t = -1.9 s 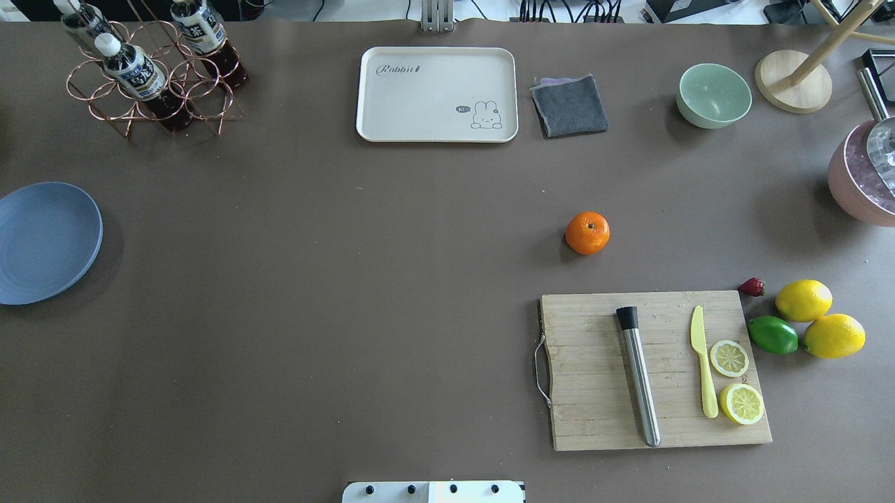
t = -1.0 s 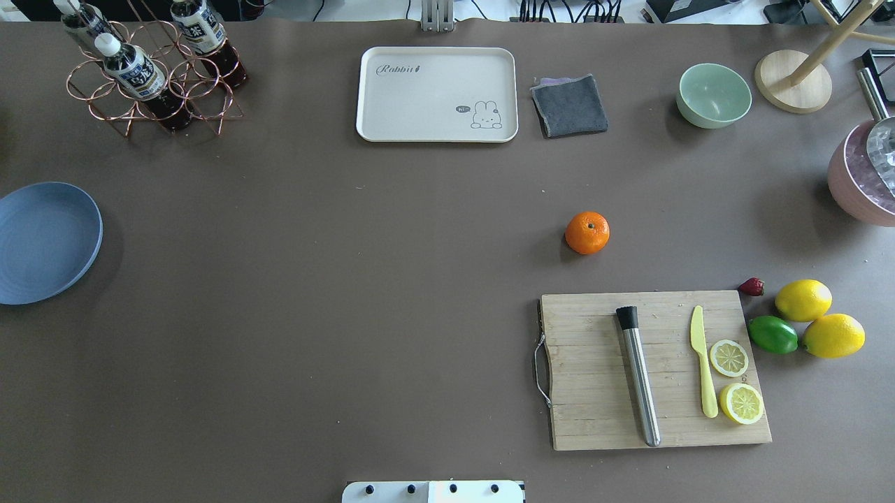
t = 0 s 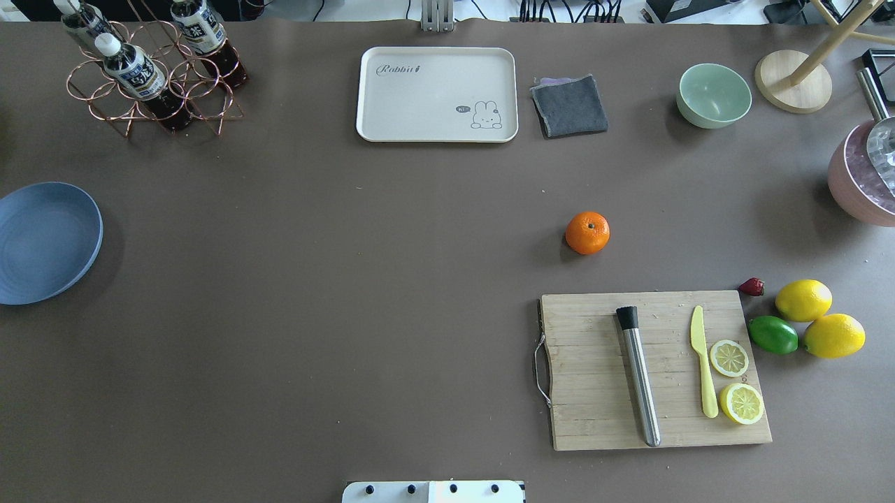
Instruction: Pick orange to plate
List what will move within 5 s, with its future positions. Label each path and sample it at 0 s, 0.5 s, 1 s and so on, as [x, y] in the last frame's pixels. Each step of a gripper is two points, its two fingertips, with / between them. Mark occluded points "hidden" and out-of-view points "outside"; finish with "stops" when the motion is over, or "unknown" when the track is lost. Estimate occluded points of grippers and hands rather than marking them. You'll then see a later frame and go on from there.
blue plate: [29, 243] [88, 227] [202, 229] [335, 258] [424, 301] [447, 320] stops
orange: [587, 233] [587, 233] [587, 233] [587, 233] [587, 233] [587, 233] [587, 233] [579, 231] [553, 238] [491, 277] [462, 317]
robot's left gripper: outside [8, 232]/[11, 232] [125, 232]/[127, 232] [277, 267]/[279, 266] [366, 322]/[368, 321] [391, 342]/[393, 341] [389, 342]/[391, 341] [374, 337]/[397, 328] [349, 325]/[391, 308] [314, 311]/[361, 297] [300, 303]/[348, 289]
robot's right gripper: outside outside [781, 195]/[835, 195] [657, 216]/[712, 216] [595, 228]/[647, 228] [572, 222]/[622, 222] [561, 225]/[610, 224] [559, 227]/[603, 226] [537, 219]/[576, 220] [470, 263]/[511, 267] [438, 308]/[479, 312]

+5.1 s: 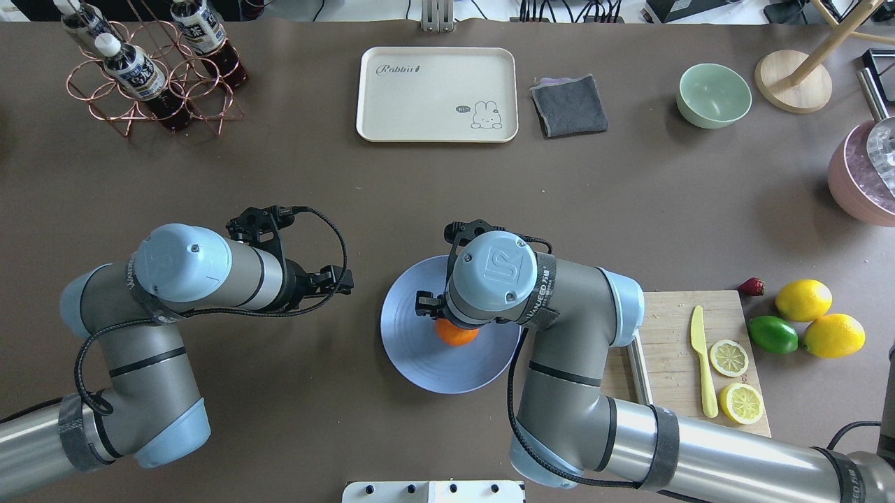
robot's left gripper: [300, 302]/[348, 289] [300, 302]/[347, 288] [242, 272]/[291, 261] [81, 222]/[131, 218] outside outside outside outside outside outside outside
robot's right gripper: [436, 313]/[477, 316] [427, 316]/[479, 320] [506, 262]/[563, 265] [733, 199]/[788, 187] outside outside outside outside outside outside outside

